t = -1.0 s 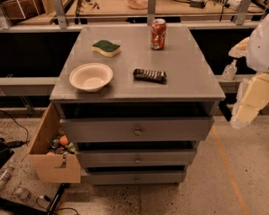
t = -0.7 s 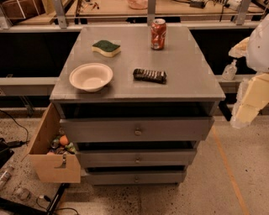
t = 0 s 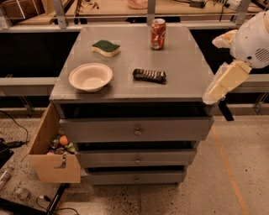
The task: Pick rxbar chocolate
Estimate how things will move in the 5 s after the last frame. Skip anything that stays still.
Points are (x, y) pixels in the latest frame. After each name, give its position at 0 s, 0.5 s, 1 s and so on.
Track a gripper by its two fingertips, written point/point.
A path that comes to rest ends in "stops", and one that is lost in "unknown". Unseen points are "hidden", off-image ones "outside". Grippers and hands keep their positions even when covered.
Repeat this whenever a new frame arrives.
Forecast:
robot gripper: (207, 101)/(214, 42) (184, 81)/(197, 29) (165, 69)/(182, 25) (162, 72)/(177, 31) (159, 78)/(173, 40) (157, 83)/(169, 47) (155, 86)/(166, 52) (154, 88)/(163, 57) (152, 90)/(159, 62) (151, 87)/(155, 64) (148, 80)/(151, 68)

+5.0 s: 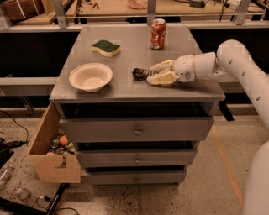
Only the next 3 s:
black rxbar chocolate bar: (149, 76) (149, 76) (149, 76) (149, 76) (149, 76) (149, 68) (149, 60)
robot gripper: (148, 80)/(151, 68) (148, 80)/(151, 68) (148, 80)/(151, 68) (148, 80)/(151, 68) (148, 80)/(151, 68) (148, 72)/(151, 60) (148, 64)/(151, 52)

